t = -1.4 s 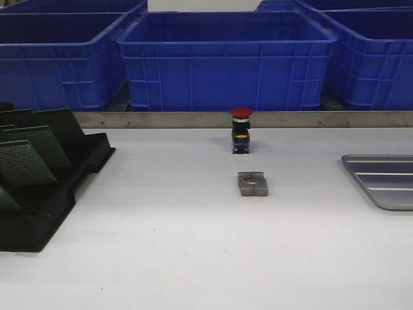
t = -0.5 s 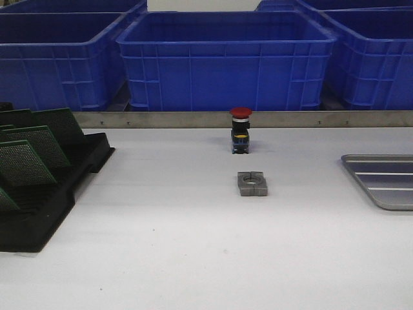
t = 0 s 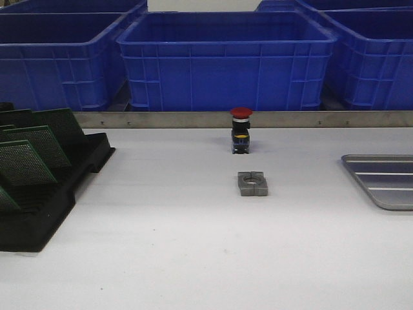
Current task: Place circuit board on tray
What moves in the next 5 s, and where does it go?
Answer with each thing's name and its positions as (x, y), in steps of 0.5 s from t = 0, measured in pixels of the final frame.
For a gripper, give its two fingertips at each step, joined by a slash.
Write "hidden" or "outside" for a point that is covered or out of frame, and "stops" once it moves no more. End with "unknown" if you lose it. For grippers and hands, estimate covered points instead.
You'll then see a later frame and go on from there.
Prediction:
green perforated circuit board: (4, 198) (4, 198) (4, 198) (3, 197) (3, 197) (2, 196) (7, 156) (53, 133) (98, 135) (106, 136) (106, 133)
robot's left gripper: outside outside outside outside outside outside outside (49, 97)/(49, 97) (112, 91)/(112, 92) (113, 92)/(113, 93) (113, 88)/(113, 89)

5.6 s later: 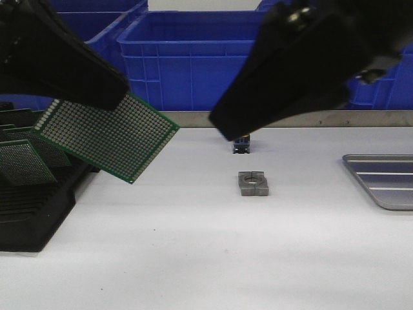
green perforated circuit board: (105, 130) (105, 130) (105, 130) (217, 136) (330, 143) (396, 153) (395, 169) (394, 181) stops
green perforated circuit board: (21, 163) (21, 163) (21, 163) (21, 163) (21, 163) (21, 163) (21, 163) (21, 163) (20, 163) (17, 156) (23, 124)
robot's left gripper: (113, 88)/(113, 89) (113, 88)/(113, 89) (111, 82)/(113, 92) (91, 42)/(105, 64) (90, 42)/(104, 65) (90, 42)/(104, 65) (30, 69)/(29, 110) outside (18, 138)/(15, 171) (16, 152)/(16, 154) (11, 96)/(11, 97)
robot's right gripper: (236, 106)/(254, 90) (133, 124)/(155, 106) (139, 124)/(140, 123) (235, 111)/(235, 111) (381, 133)/(381, 133) (409, 148)/outside outside outside outside outside outside

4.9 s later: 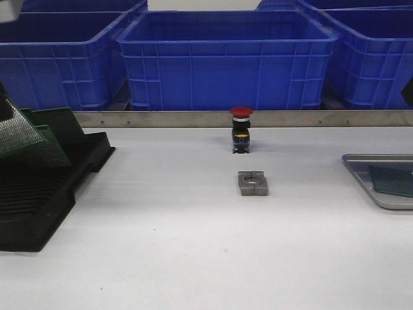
green perforated circuit board: (9, 128) (80, 109) (151, 91) (153, 92) (155, 90) (290, 96) (380, 129) (387, 166) (385, 174) stops
robot's left gripper: (1, 107)/(1, 108) (100, 78)/(100, 79) (140, 64)/(140, 65) (144, 66)/(144, 67) (146, 57)/(143, 69) (113, 8)/(117, 24) (112, 8)/(116, 23) (112, 8)/(115, 23) outside outside outside
robot's right gripper: outside (327, 62)/(344, 58) (226, 92)/(237, 76) (195, 101)/(205, 93) (192, 97)/(192, 97) (314, 105)/(314, 105) (409, 137)/(410, 137) (395, 142)/outside (410, 90)/outside outside outside

